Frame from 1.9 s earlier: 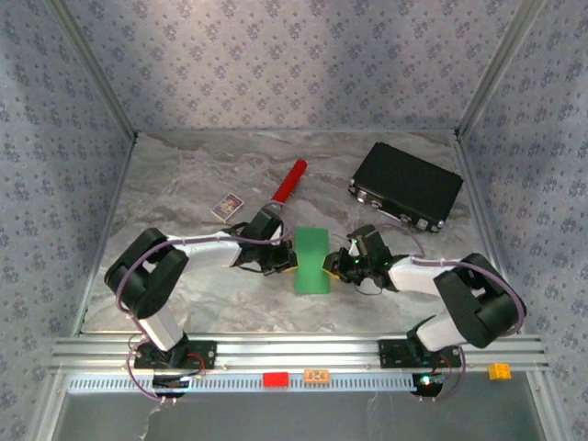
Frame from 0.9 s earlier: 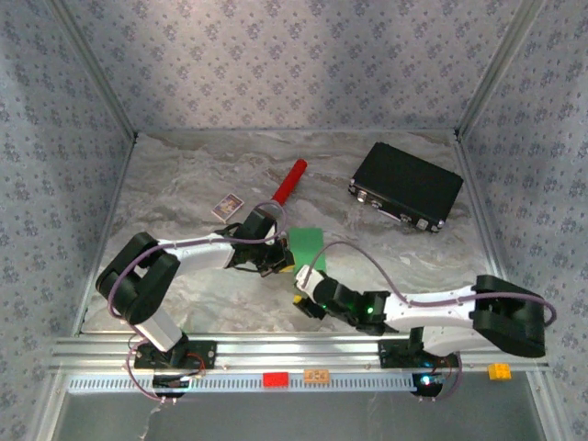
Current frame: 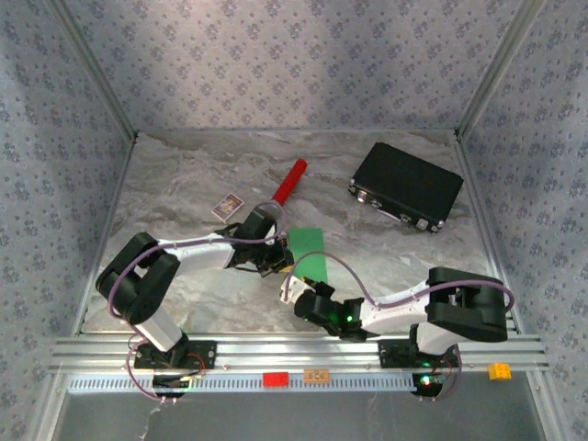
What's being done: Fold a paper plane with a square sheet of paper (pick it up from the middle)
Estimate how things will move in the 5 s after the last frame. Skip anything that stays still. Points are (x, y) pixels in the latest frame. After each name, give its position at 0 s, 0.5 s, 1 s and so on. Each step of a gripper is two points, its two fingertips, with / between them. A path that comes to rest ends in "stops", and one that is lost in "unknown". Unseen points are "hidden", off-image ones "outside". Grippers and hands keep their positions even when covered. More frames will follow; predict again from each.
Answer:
green sheet of paper: (308, 261) (306, 260) (305, 256) (302, 262) (300, 266) stops
robot's left gripper: (294, 265)/(294, 265) (293, 265)/(293, 265) (276, 259)/(289, 252) (274, 255)/(286, 250) (282, 252)/(288, 250) (293, 254)/(296, 253) (294, 259)/(295, 259) stops
robot's right gripper: (297, 286)/(300, 281) (299, 283)/(300, 283) (301, 278)/(302, 277) (297, 285)/(298, 284) (294, 291)/(295, 291) (292, 288)/(293, 287) (298, 281)/(299, 280) (307, 279)/(307, 278) (310, 279)/(311, 278) stops

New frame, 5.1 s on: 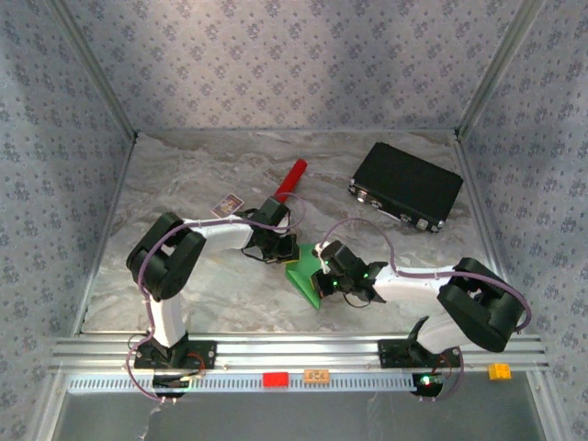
robot's left gripper: (296, 260)/(297, 260) (296, 260)/(297, 260) (296, 260)/(297, 260) (296, 260)/(297, 260) (296, 260)/(298, 259) (294, 246)/(299, 245) (298, 267)/(298, 267) (301, 271)/(301, 271) (296, 276)/(296, 276) stops
robot's right gripper: (314, 279)/(315, 279) (313, 280)/(314, 280) (313, 278)/(313, 278) (314, 280)/(314, 280) (314, 280)/(314, 280) (312, 275)/(312, 275) (311, 273)/(311, 273) (311, 273)/(311, 273) (310, 272)/(311, 272) (308, 266)/(315, 264) (301, 279)/(302, 279)

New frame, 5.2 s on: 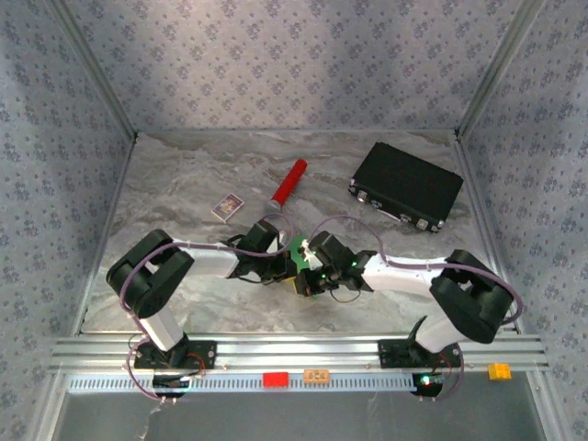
robot's right gripper: (296, 288)/(297, 287) (297, 289)/(298, 289) (302, 292)/(304, 292) (305, 293)/(307, 293) (300, 287)/(302, 287) (305, 295)/(307, 296) (313, 299)/(315, 299) (302, 286)/(305, 287) (307, 290)/(307, 290) stops

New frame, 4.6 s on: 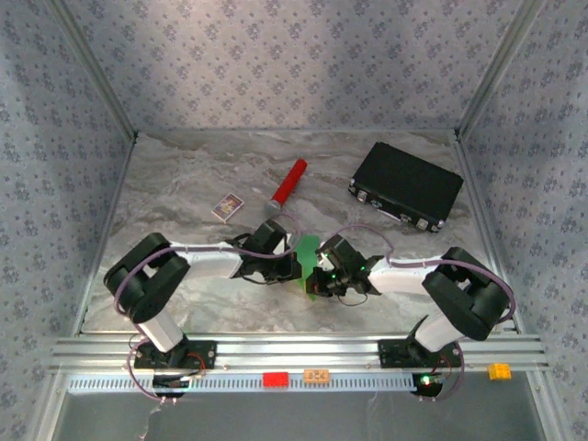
robot's left gripper: (301, 276)/(301, 276) (297, 276)/(297, 276) (290, 268)/(290, 268) (283, 266)/(283, 266) (279, 256)/(280, 255) (289, 271)/(289, 271) stops
robot's right gripper: (306, 290)/(307, 290) (307, 289)/(308, 289) (307, 288)/(308, 288) (308, 287)/(309, 287) (310, 288)/(310, 288) (310, 288)/(311, 289) (296, 277)/(296, 277) (303, 288)/(303, 288) (293, 279)/(293, 279) (308, 291)/(309, 291) (319, 291)/(320, 291)

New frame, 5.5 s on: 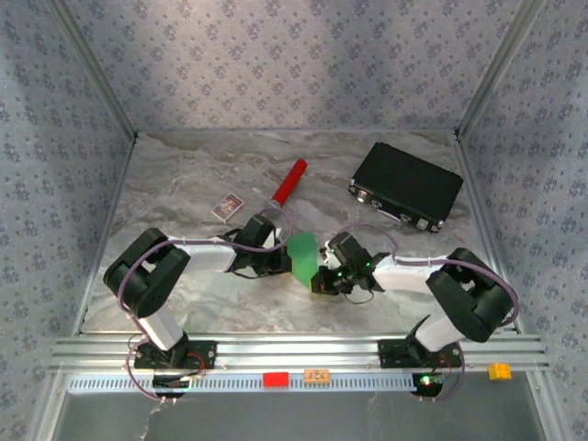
robot's left gripper: (291, 269)/(291, 269) (295, 268)/(296, 268) (300, 276)/(300, 276) (291, 269)/(291, 269) (286, 265)/(286, 265) (284, 265)/(284, 265) (284, 265)/(284, 265) (279, 262)/(279, 262) (274, 262)/(274, 262) (271, 261)/(279, 258) (267, 262)/(279, 259)
robot's right gripper: (311, 289)/(312, 289) (310, 289)/(310, 289) (309, 288)/(310, 289) (312, 287)/(312, 287) (315, 288)/(316, 288) (320, 290)/(321, 290) (308, 280)/(308, 280) (310, 284)/(311, 284) (312, 287)/(312, 287) (322, 264)/(328, 265) (319, 264)/(329, 266)

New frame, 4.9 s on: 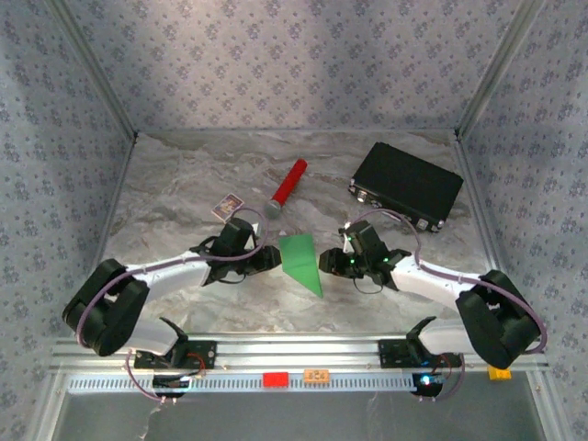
robot's left gripper: (269, 263)/(280, 260) (259, 260)/(273, 255) (248, 260)/(272, 253) (249, 265)/(274, 258) (253, 267)/(278, 259) (272, 258)/(291, 250) (286, 255)/(294, 251) (292, 252)/(292, 252) stops
robot's right gripper: (320, 263)/(329, 266) (319, 266)/(328, 268) (314, 264)/(321, 266) (312, 265)/(318, 266) (314, 263)/(315, 263) (318, 262)/(319, 262) (318, 262)/(319, 262) (318, 261)/(331, 261) (304, 284)/(315, 273) (306, 280)/(314, 271) (310, 279)/(315, 273)

